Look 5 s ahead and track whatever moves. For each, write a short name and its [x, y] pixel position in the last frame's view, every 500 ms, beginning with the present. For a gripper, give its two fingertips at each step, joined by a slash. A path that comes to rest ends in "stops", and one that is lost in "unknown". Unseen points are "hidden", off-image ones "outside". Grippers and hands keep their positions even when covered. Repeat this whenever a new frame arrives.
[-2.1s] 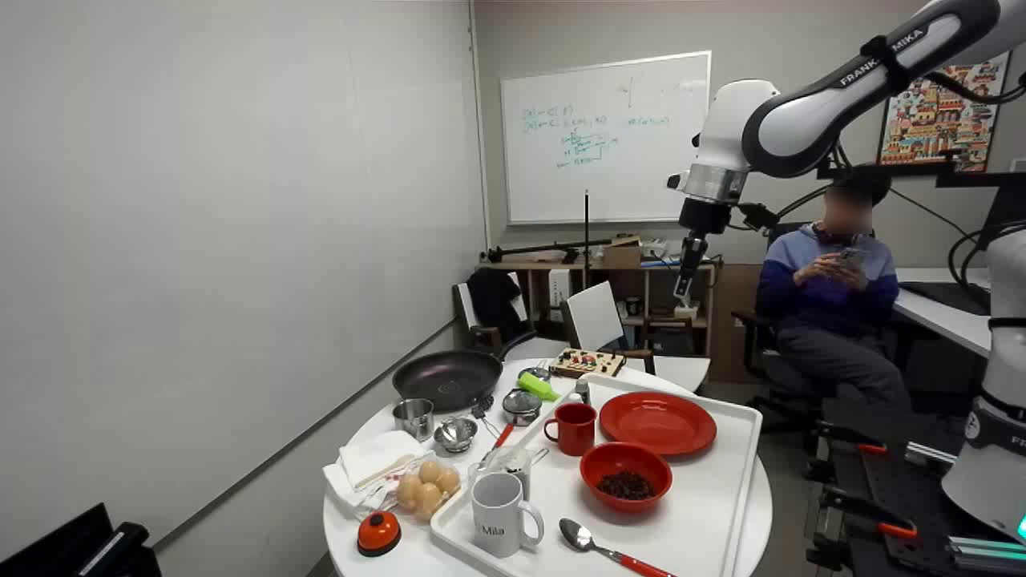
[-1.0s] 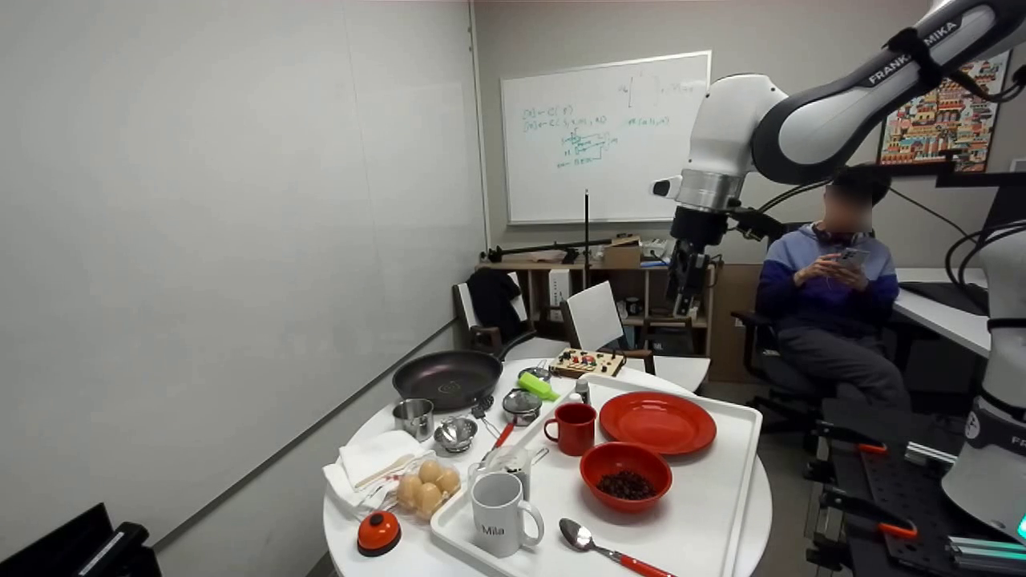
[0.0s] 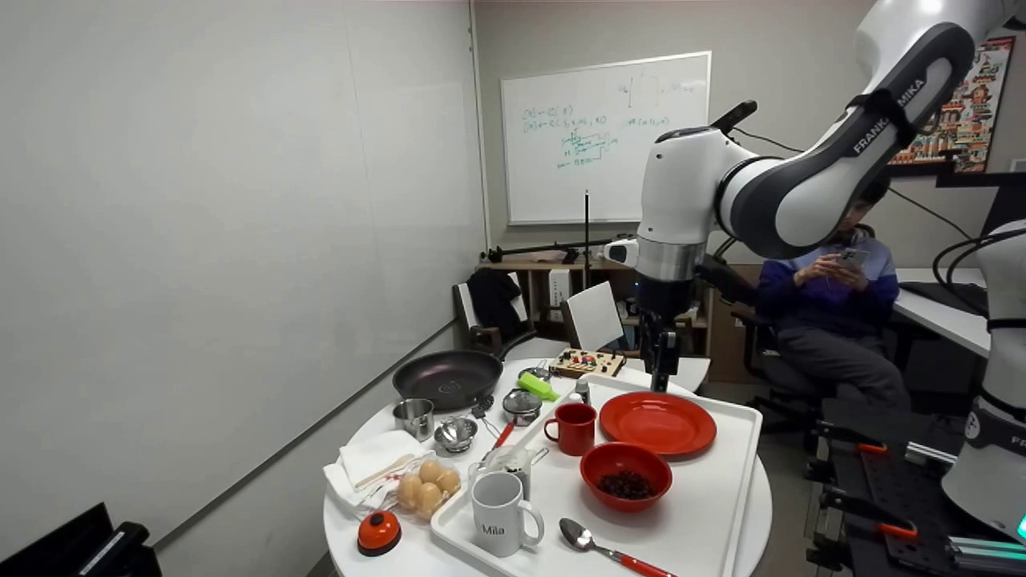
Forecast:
metal spoon with red handle: [614, 555] [614, 555] [614, 555] [614, 555] [614, 555] [614, 555] [614, 555] [614, 555] [613, 555] [607, 556] [603, 531]
gripper: [643, 359]/[654, 391] [677, 385]/[669, 416] [693, 427]/[678, 459] [675, 470]/[663, 508] [654, 490]/[638, 531] [653, 491]/[639, 534] [660, 520]/[648, 568] [662, 541]/outside [655, 556]/outside [645, 572]/outside [635, 556]/[630, 563]

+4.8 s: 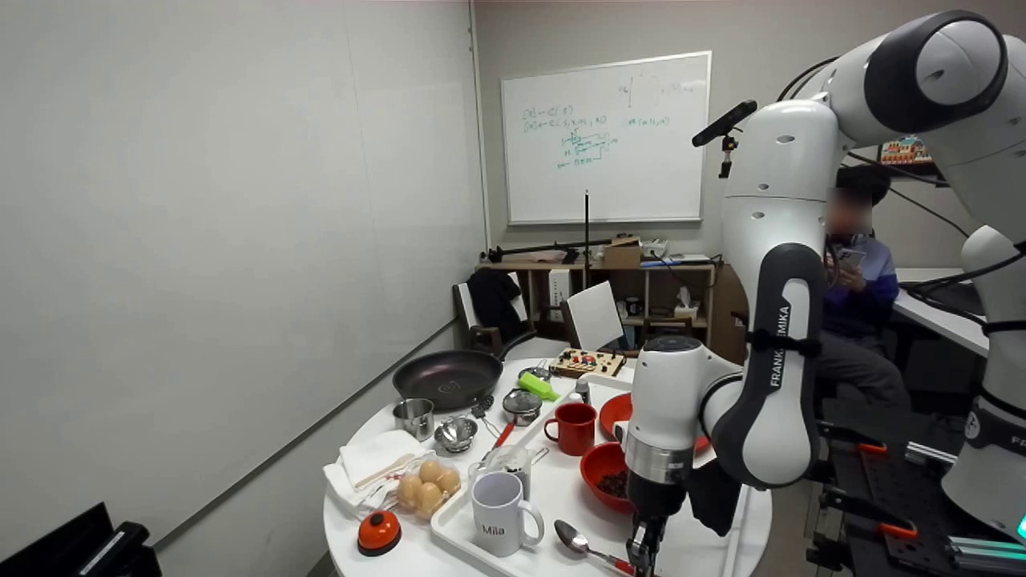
metal spoon with red handle: [604, 556] [600, 493] [600, 466] [603, 433] [635, 420] [658, 410] [669, 436] [672, 447] [665, 453] [652, 459] [652, 459]
gripper: [643, 574]/outside [625, 511]/[619, 516] [624, 491]/[618, 494] [622, 448]/[616, 450] [663, 428]/[657, 430] [689, 414]/[686, 418] [704, 436]/[701, 441] [702, 445]/[700, 450] [704, 449]/[703, 454] [676, 455]/[674, 461] [685, 454]/[683, 460]

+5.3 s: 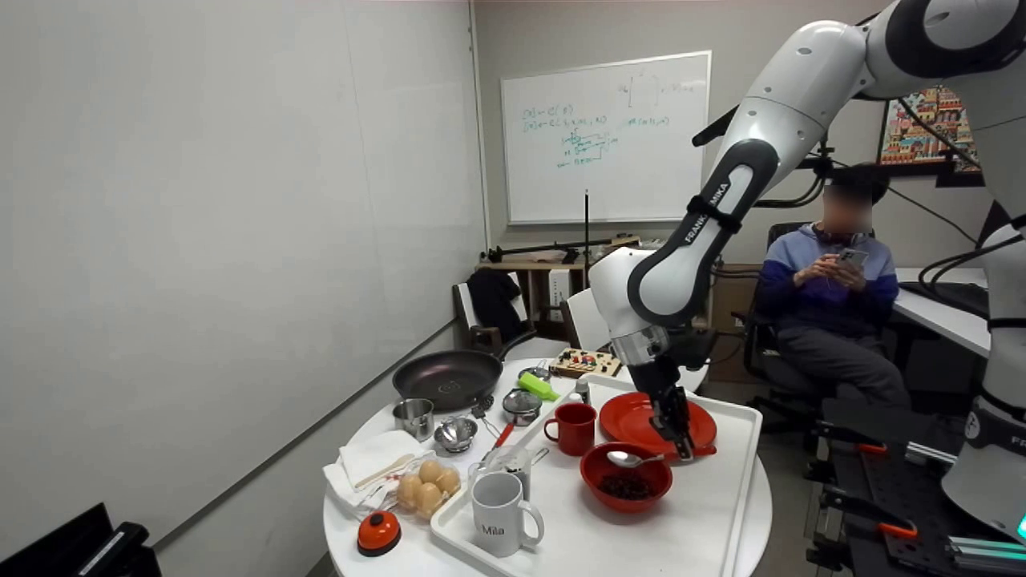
metal spoon with red handle: [657, 457] [661, 458] [665, 460] [662, 453] [659, 450] [659, 464] [660, 477] [661, 488] [664, 476] [664, 469] [663, 464]
gripper: [689, 452]/[687, 458] [691, 454]/[689, 460] [698, 452]/[696, 458] [695, 435]/[694, 441] [689, 437]/[688, 443] [685, 453]/[684, 460] [686, 467]/[685, 475] [689, 474]/[689, 481] [693, 460]/[693, 468] [690, 455]/[690, 463] [689, 449]/[689, 457]

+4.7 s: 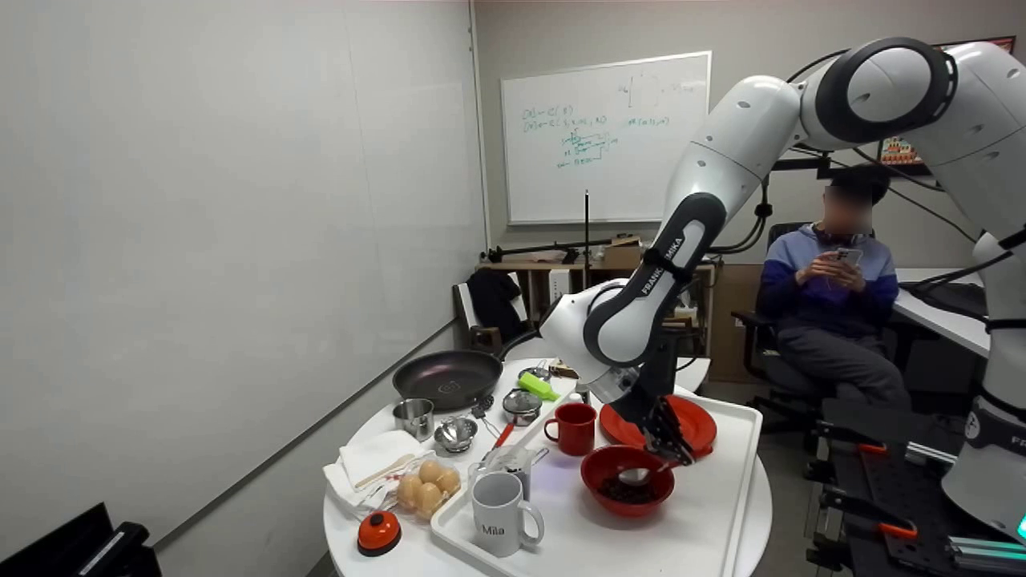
metal spoon with red handle: [664, 466] [662, 462] [666, 473] [661, 483] [648, 470] [655, 461] [666, 457] [662, 447] [661, 442] [666, 438] [670, 439]
gripper: [690, 453]/[689, 461] [691, 450]/[691, 458] [695, 459]/[695, 468] [689, 468]/[691, 477] [676, 456]/[676, 464] [684, 447]/[683, 455] [693, 447]/[693, 455] [690, 441]/[690, 450] [689, 435]/[689, 444] stops

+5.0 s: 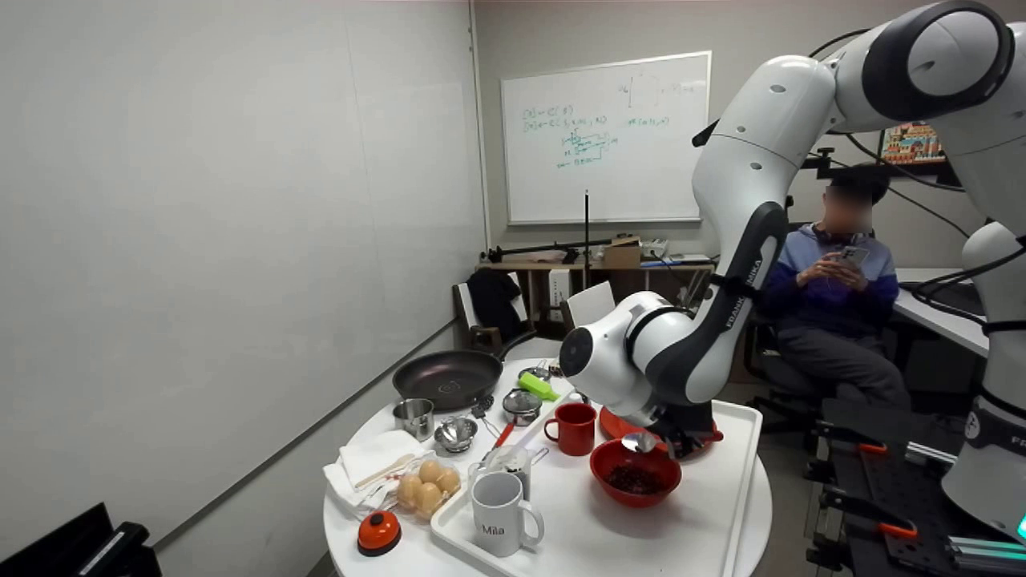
metal spoon with red handle: [670, 439] [669, 432] [669, 439] [673, 450] [672, 438] [672, 430] [671, 432] [675, 440] [671, 447] [667, 454] [664, 459]
gripper: [695, 432]/[696, 442] [694, 423]/[695, 433] [695, 427]/[696, 437] [700, 437]/[702, 446] [701, 425]/[704, 435] [697, 412]/[700, 421] [695, 413]/[697, 421] [699, 420]/[702, 428] [701, 431]/[704, 440] [694, 438]/[698, 447] [685, 437]/[689, 446]

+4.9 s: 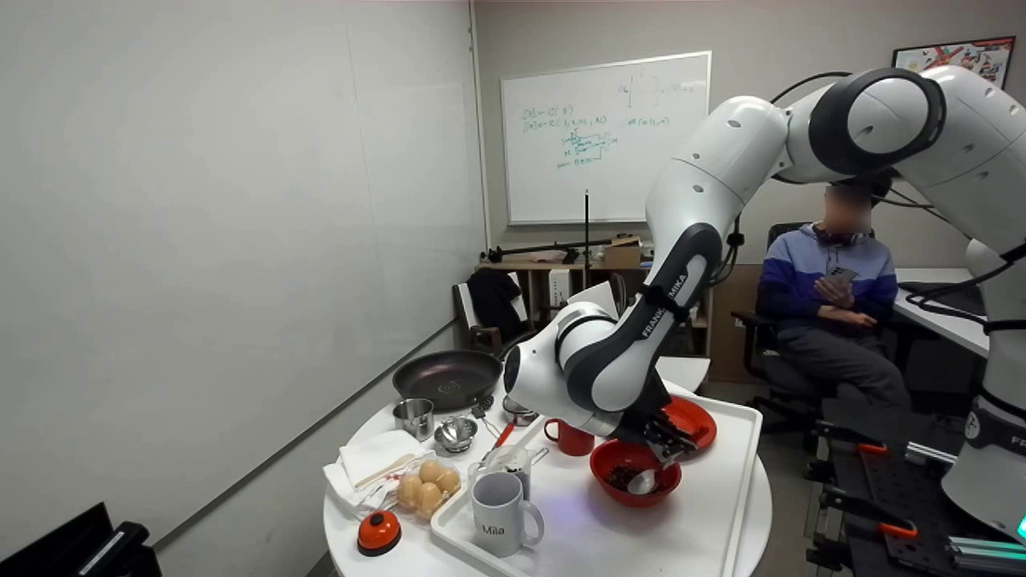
metal spoon with red handle: [664, 460] [662, 455] [661, 451] [655, 458] [649, 466] [642, 460] [636, 452] [638, 447] [650, 446] [662, 448] [666, 461]
gripper: [687, 438]/[691, 446] [679, 439]/[683, 448] [687, 432]/[690, 440] [681, 435]/[684, 443] [673, 451]/[677, 459] [667, 451]/[670, 459] [663, 437]/[664, 445] [667, 427]/[668, 436] [676, 425]/[678, 435] [688, 433]/[690, 443] [691, 443]/[695, 453]

